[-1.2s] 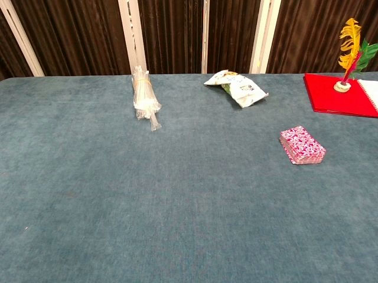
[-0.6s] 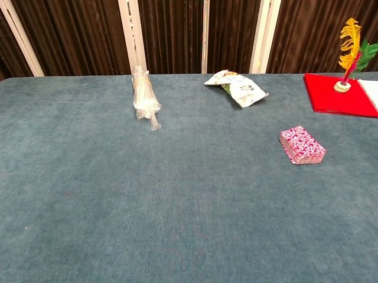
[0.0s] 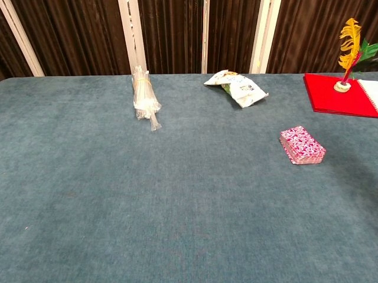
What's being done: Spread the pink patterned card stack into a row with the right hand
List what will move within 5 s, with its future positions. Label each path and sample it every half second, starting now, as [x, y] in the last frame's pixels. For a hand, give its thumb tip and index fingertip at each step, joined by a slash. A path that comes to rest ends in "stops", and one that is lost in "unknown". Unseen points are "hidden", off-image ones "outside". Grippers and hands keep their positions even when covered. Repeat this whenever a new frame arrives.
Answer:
pink patterned card packet: [302, 143] [302, 143] [302, 143] [302, 144] [301, 145] [306, 139] [332, 138] [350, 151] stops
right robot hand: outside [321, 144]/[294, 98] [314, 155]/[288, 112] [310, 161]/[286, 123] [308, 161]/[290, 130] [314, 156]/[295, 123] [342, 155]/[322, 122] [360, 165]/[336, 126] [362, 166]/[341, 132] [359, 163]/[344, 140] [356, 162]/[336, 130]

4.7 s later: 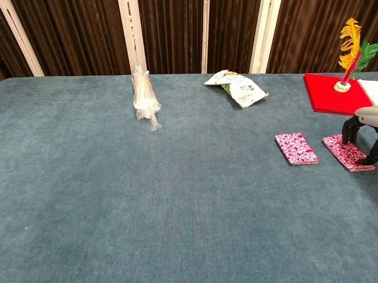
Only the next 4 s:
pink patterned card packet: [297, 149] [297, 149] [297, 149] [297, 149] [297, 149] [293, 146] [273, 142] [254, 155] [250, 161]
right robot hand: [357, 162]/[345, 143] [355, 163]/[331, 122] [319, 158]/[293, 113] [304, 163]/[281, 121] [302, 165]/[283, 130] [298, 162]/[280, 130] [279, 160]/[260, 126] [264, 172]/[240, 130] [298, 164]/[267, 112]

